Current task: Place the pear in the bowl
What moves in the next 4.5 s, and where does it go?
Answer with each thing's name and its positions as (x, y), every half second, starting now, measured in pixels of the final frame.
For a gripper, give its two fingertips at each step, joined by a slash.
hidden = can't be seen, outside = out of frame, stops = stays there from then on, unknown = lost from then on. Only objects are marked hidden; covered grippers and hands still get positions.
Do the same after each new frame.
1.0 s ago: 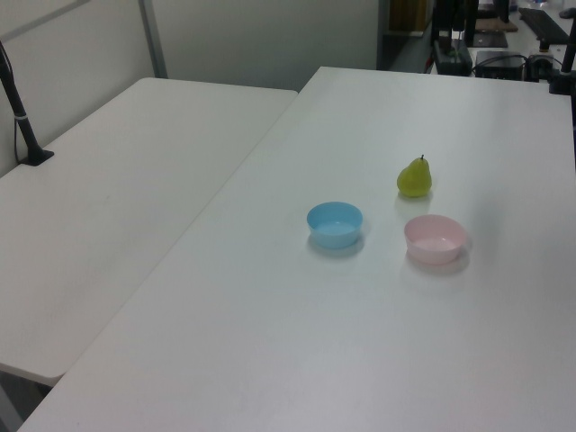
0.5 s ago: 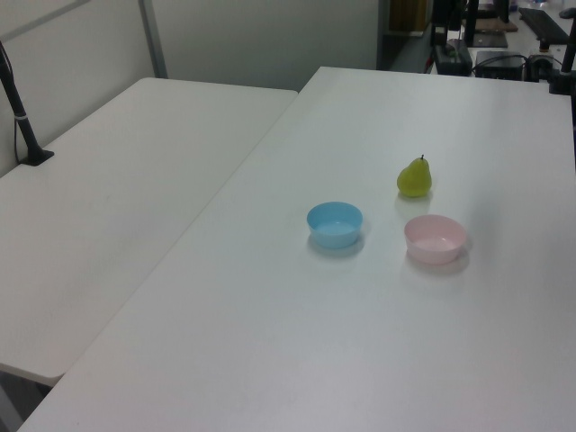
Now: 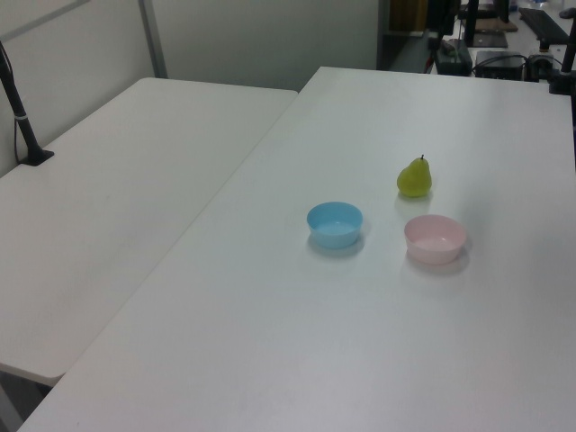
green pear: (415, 179) (415, 179) (415, 179) (415, 179) (415, 179) (416, 168) (422, 172) (431, 201) (434, 230) (434, 235)
gripper: (447, 35)/(433, 49) (404, 103)/(394, 121) (402, 134)/(399, 154) (409, 155)/(411, 176) (411, 170)/(413, 191) (410, 169)/(412, 185) (412, 156)/(417, 171) (423, 195)/(432, 213) (426, 214)/(437, 234) (417, 198)/(430, 225)

